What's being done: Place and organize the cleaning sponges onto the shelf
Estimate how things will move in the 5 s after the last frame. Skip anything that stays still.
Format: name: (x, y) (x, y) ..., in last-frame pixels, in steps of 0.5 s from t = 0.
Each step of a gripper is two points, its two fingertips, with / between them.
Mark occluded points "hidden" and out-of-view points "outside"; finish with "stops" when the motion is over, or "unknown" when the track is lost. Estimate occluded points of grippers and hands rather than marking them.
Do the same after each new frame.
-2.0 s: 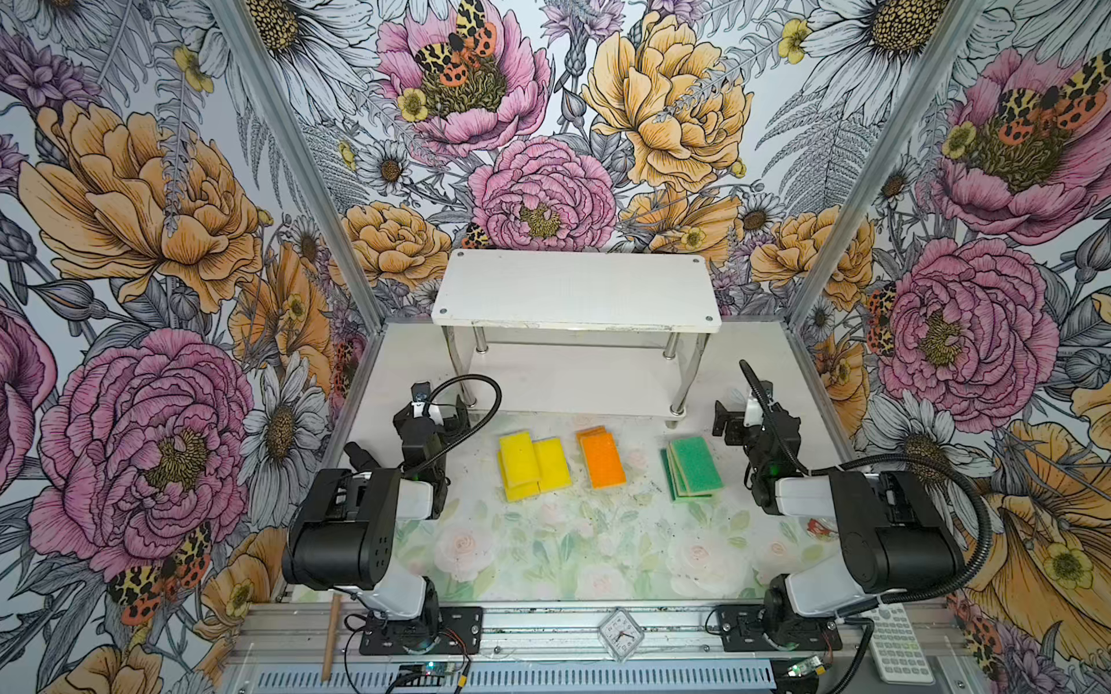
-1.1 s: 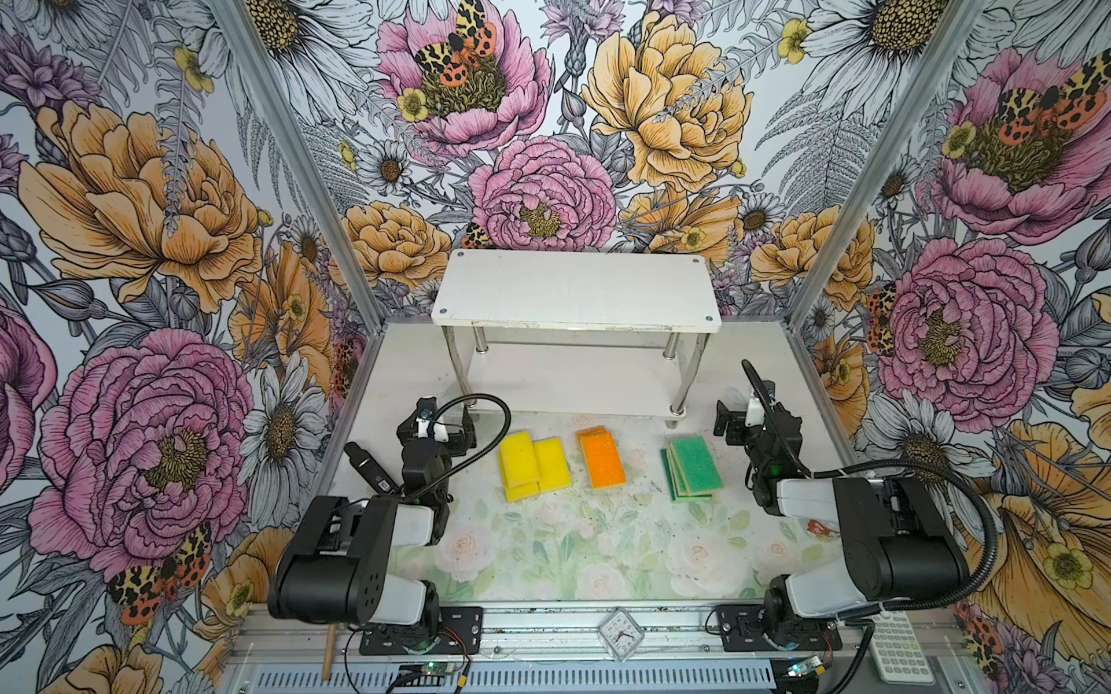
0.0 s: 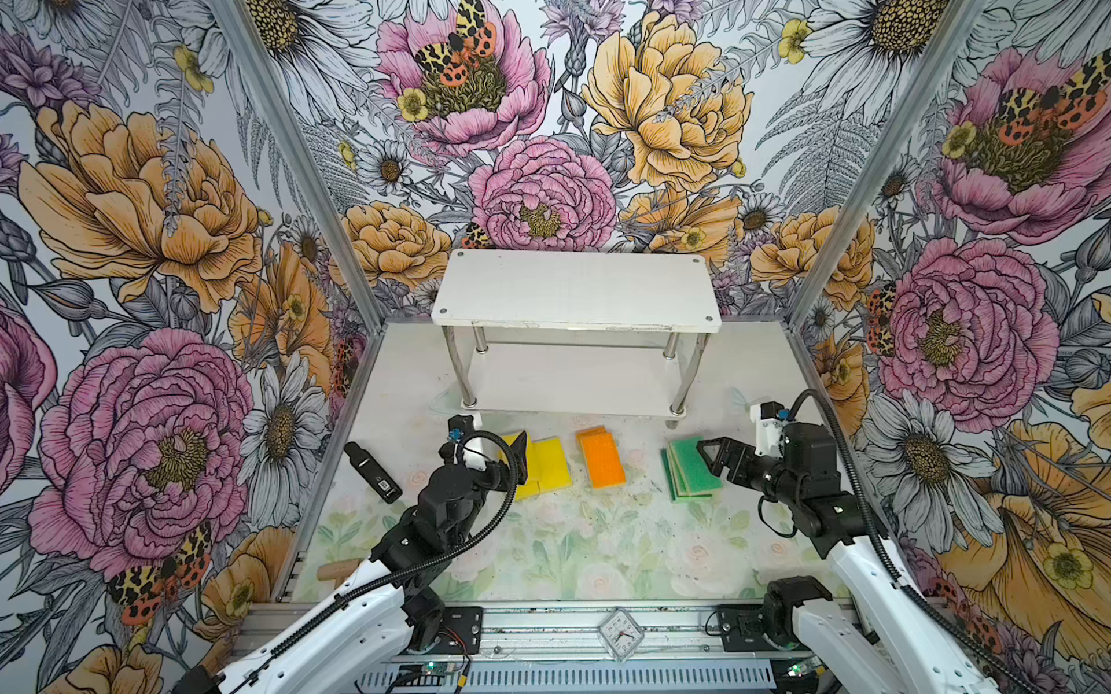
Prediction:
robot's left gripper: (477, 430)/(524, 434) (483, 443)/(527, 438) (497, 459)/(538, 451) (504, 463)/(542, 456) (508, 468)/(546, 460) (510, 471)/(548, 463) stops
robot's right gripper: (697, 446)/(729, 456) (688, 477)/(729, 486) (682, 470)/(725, 474) (684, 474)/(726, 475) (683, 479)/(724, 476) (680, 478)/(716, 474) (681, 476)/(714, 472) (680, 477)/(713, 472) (677, 476)/(711, 471) stops

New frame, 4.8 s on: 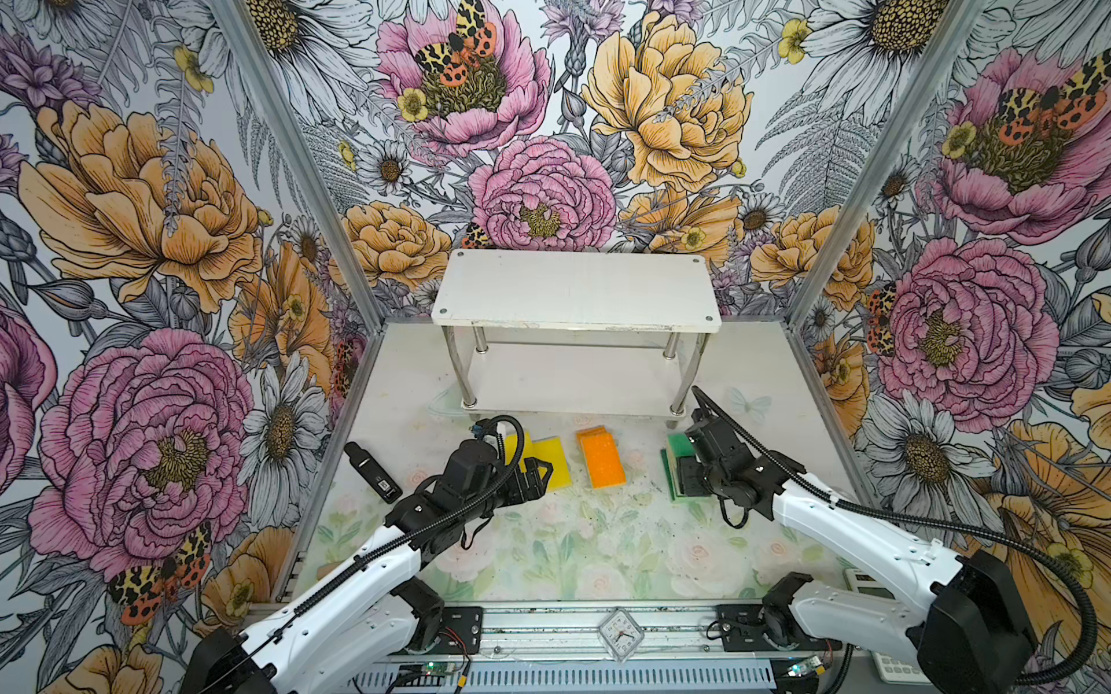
light green sponge: (694, 460) (677, 447) (661, 426) (647, 399) (646, 388) stops
robot's right gripper: (679, 471)/(707, 468) (666, 464)/(694, 462) (647, 439)/(675, 438) (633, 412)/(662, 412) (634, 400)/(661, 401) (631, 396)/(658, 397) (627, 394)/(654, 395) (629, 393)/(656, 394) (629, 393)/(658, 395) stops

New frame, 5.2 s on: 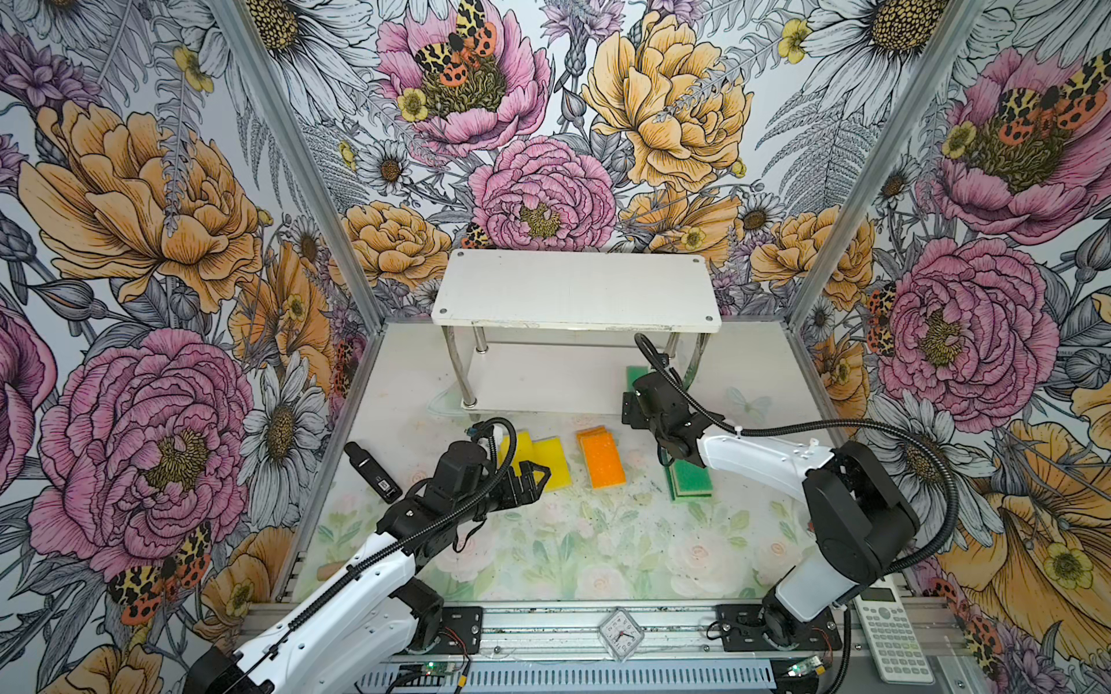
robot's right gripper: (628, 399)/(666, 400) (642, 439)/(683, 435) (662, 483)/(709, 480) (668, 484)/(714, 481) (675, 481)/(721, 478) (674, 479)/(715, 475) (674, 476)/(710, 473) (673, 476)/(708, 473) (674, 476)/(706, 473) stops

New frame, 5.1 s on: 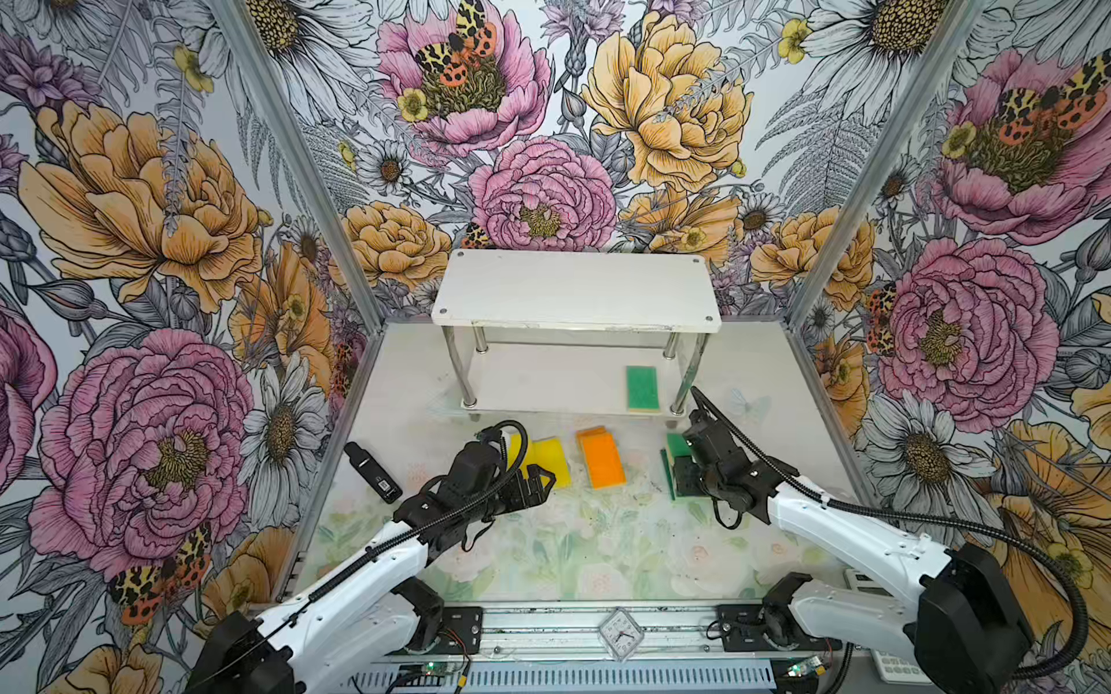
light green sponge: (689, 460) (654, 441) (633, 424) (621, 409) (610, 394) stops
robot's right gripper: (675, 469)/(698, 468) (645, 455)/(667, 452) (612, 421)/(634, 419) (600, 400)/(622, 400) (596, 398)/(619, 399) (593, 395)/(616, 397) (597, 390)/(619, 392) (595, 390)/(619, 393) (594, 390)/(623, 392) (592, 389)/(624, 391) (594, 389)/(631, 388)

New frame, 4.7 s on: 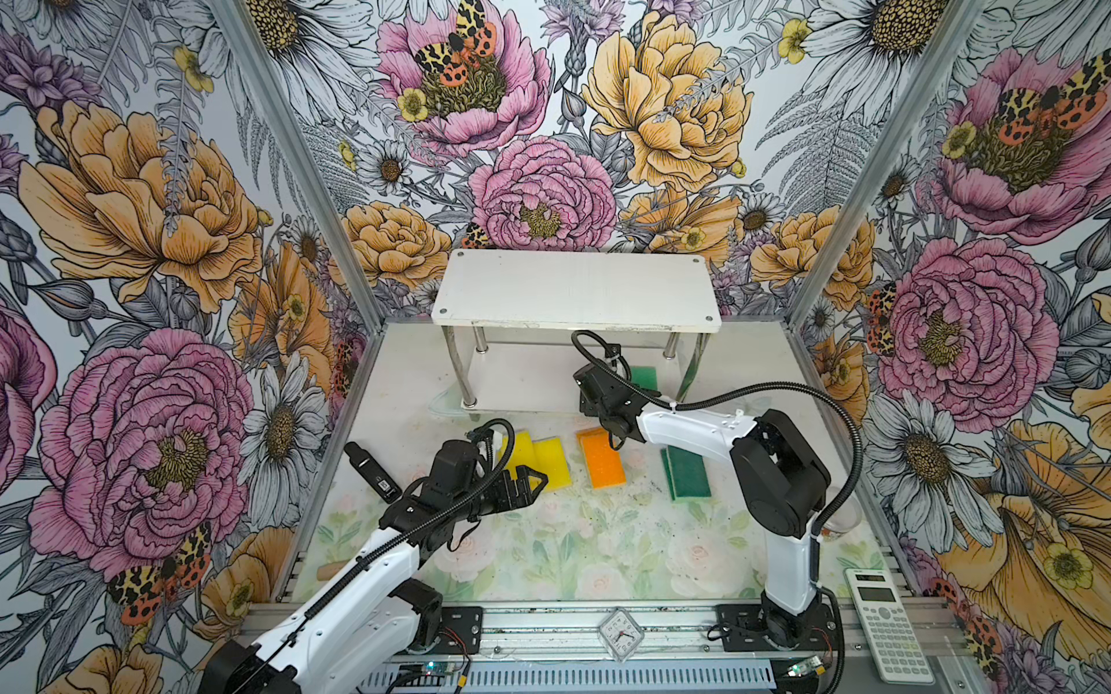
dark green sponge: (686, 472) (686, 472) (686, 472) (686, 472) (686, 472) (686, 472) (686, 472) (686, 472) (688, 468) (687, 463) (665, 448)
robot's right gripper: (591, 388)/(624, 390) (591, 396)/(631, 391) (606, 434)/(646, 419) (648, 480)/(692, 471) (669, 481)/(714, 482) (672, 488)/(717, 489) (671, 485)/(711, 486) (673, 483)/(709, 484) (677, 482)/(706, 483) (679, 475)/(706, 477) (653, 465)/(679, 463)

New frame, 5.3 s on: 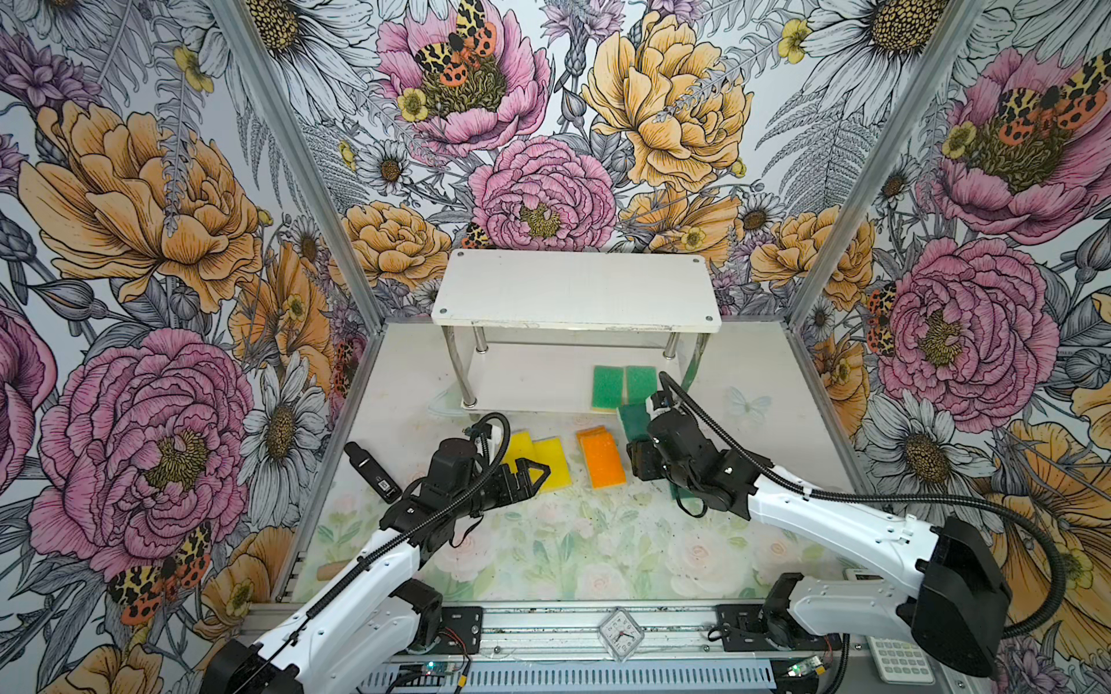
dark green sponge: (639, 430) (588, 403) (564, 388) (560, 386) (568, 384) (571, 384) stops
robot's right gripper: (627, 448)/(653, 445) (578, 421)/(604, 419) (550, 405)/(576, 405) (544, 403)/(570, 404) (556, 398)/(581, 400) (557, 399)/(582, 402) (567, 393)/(591, 395) stops

